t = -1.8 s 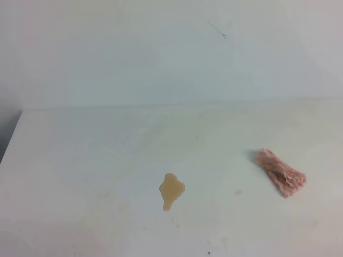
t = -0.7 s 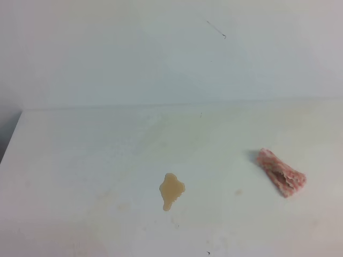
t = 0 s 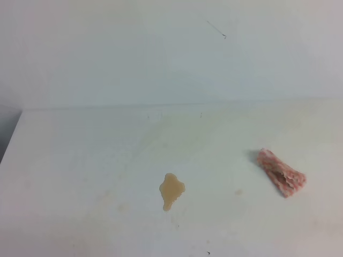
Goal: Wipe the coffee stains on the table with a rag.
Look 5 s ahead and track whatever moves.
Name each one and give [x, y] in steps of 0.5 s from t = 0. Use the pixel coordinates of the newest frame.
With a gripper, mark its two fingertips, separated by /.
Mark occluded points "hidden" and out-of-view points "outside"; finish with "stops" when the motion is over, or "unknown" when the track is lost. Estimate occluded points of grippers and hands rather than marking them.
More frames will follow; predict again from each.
pink and white rag: [281, 173] [281, 173] [281, 173] [281, 173] [281, 173] [281, 173] [281, 173] [281, 173] [274, 171] [218, 154] [162, 138]
black robot gripper: outside outside outside outside outside [308, 150]/[309, 138] [290, 167]/[291, 150] [282, 174]/[279, 159] [269, 175]/[266, 167] [221, 158]/[219, 151] [173, 142]/[172, 134]

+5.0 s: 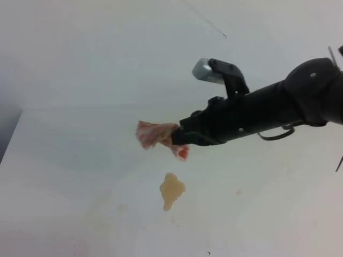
pink and white rag: [162, 138] [150, 203] [171, 171] [191, 140] [218, 113] [271, 107] [279, 144] [285, 173] stops
black robot gripper: [173, 142]/[172, 134] [153, 203]/[151, 196] [174, 172]/[173, 164] [195, 140]/[194, 133] [223, 114]/[221, 106] [274, 109]/[270, 101] [292, 136]/[280, 126] [304, 168]/[288, 155] [308, 210]/[297, 192] [334, 218]/[319, 195] outside

